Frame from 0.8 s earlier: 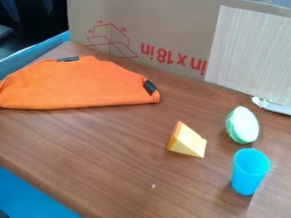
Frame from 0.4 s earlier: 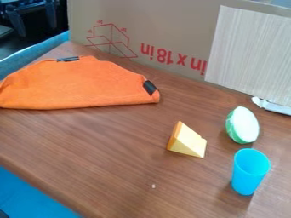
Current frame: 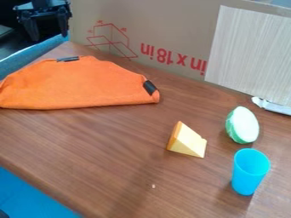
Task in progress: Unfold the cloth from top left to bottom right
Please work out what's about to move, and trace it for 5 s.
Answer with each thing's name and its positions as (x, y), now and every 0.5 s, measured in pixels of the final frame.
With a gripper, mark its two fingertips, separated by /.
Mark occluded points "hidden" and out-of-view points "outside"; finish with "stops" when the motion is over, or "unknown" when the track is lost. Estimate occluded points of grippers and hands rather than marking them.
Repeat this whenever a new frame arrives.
orange cloth: (78, 85) (78, 85) (78, 85) (78, 85) (78, 85) (78, 85) (78, 84) (76, 74) (75, 67) (73, 65) (73, 73)
black robot gripper: (35, 41)/(65, 36) (42, 36)/(63, 35) (49, 44)/(62, 49) (51, 46)/(64, 53) (51, 46)/(64, 53) (58, 58)/(68, 65) (64, 62)/(70, 67) (65, 45)/(70, 49) (63, 34)/(67, 39) (54, 34)/(58, 38) (44, 53)/(48, 58)

